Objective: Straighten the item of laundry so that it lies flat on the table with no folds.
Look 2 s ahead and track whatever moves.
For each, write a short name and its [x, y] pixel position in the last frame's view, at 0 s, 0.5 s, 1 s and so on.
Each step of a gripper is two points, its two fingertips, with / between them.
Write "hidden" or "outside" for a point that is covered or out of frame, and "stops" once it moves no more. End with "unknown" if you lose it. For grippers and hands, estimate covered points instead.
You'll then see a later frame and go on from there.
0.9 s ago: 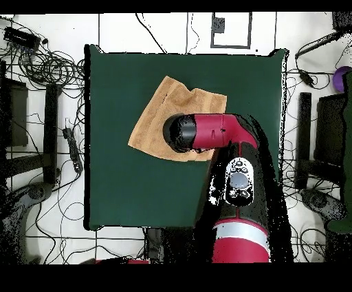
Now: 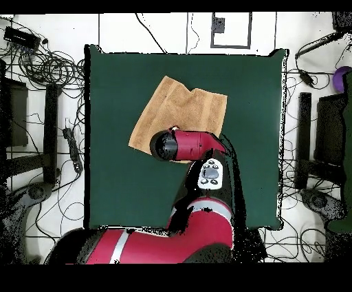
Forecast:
gripper: [182, 134]/[187, 142] [203, 161]/[208, 170] [207, 173]/[212, 183] [207, 167]/[212, 176] [209, 168]/[213, 177]

